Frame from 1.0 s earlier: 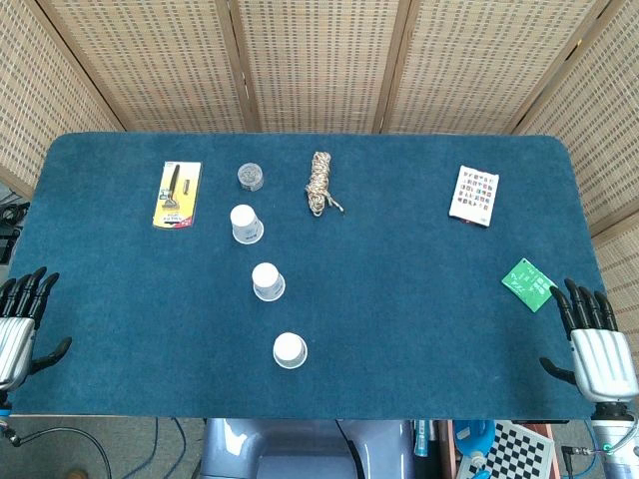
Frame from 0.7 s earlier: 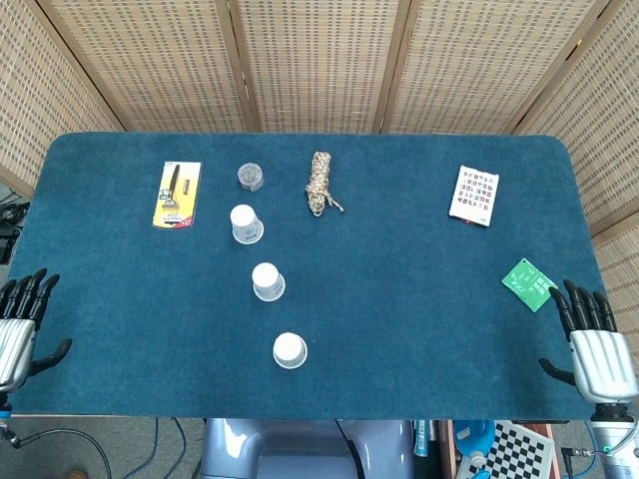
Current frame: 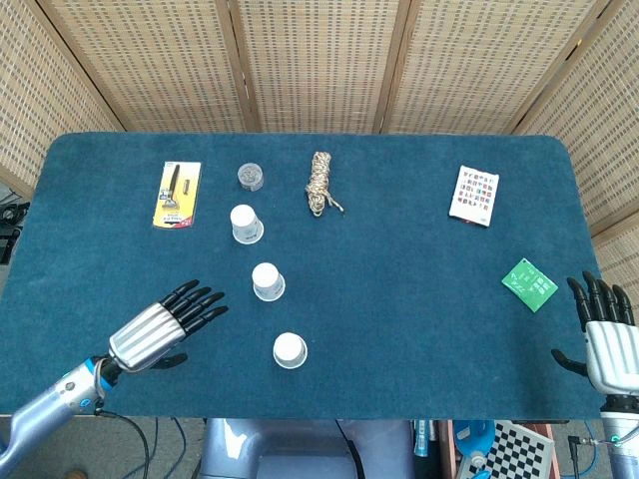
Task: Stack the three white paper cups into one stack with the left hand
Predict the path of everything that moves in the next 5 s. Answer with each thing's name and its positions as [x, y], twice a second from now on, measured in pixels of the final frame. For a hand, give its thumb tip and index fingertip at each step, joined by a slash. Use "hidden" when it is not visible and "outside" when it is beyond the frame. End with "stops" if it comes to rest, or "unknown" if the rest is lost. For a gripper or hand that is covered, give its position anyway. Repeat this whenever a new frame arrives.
white paper cup: [290, 350] [290, 350] [292, 351] [292, 331] [272, 276] [254, 267] [261, 274] [265, 283] [265, 284] [265, 282] [244, 242]
white paper cup: [268, 281] [268, 281] [268, 281] [268, 281] [268, 281] [268, 281] [267, 282] [267, 285] [267, 285] [267, 284] [249, 244]
left robot hand: [186, 356]/[227, 308] [250, 354]/[303, 319] [276, 354]/[315, 331] [277, 336]/[307, 312] [256, 286]/[280, 256] [240, 278]/[260, 246] [249, 284]/[270, 253] [253, 292]/[277, 259] [256, 298]/[288, 257] [259, 296]/[278, 265] [242, 258]/[255, 228]
right robot hand: [553, 352]/[570, 279] [566, 346]/[588, 273] [572, 345]/[596, 273] stops

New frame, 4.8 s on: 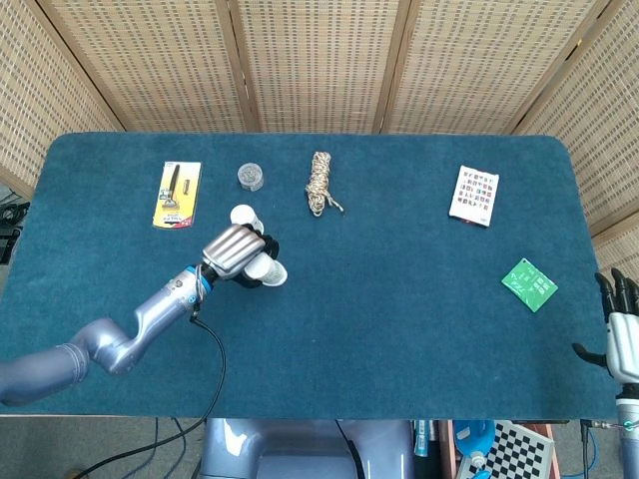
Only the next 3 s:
white paper cup: [265, 268] [214, 203] [221, 205] [228, 207] [236, 212] [245, 218] [245, 218]
white paper cup: [269, 270] [220, 205] [227, 207] [233, 210] [239, 215] [246, 221] [246, 221]
left robot hand: [260, 283]/[276, 253] [217, 220]/[224, 190] [224, 222]/[232, 191] [230, 224]/[239, 193] [234, 222]/[244, 178] [215, 221]/[224, 156] [181, 227]/[185, 159]

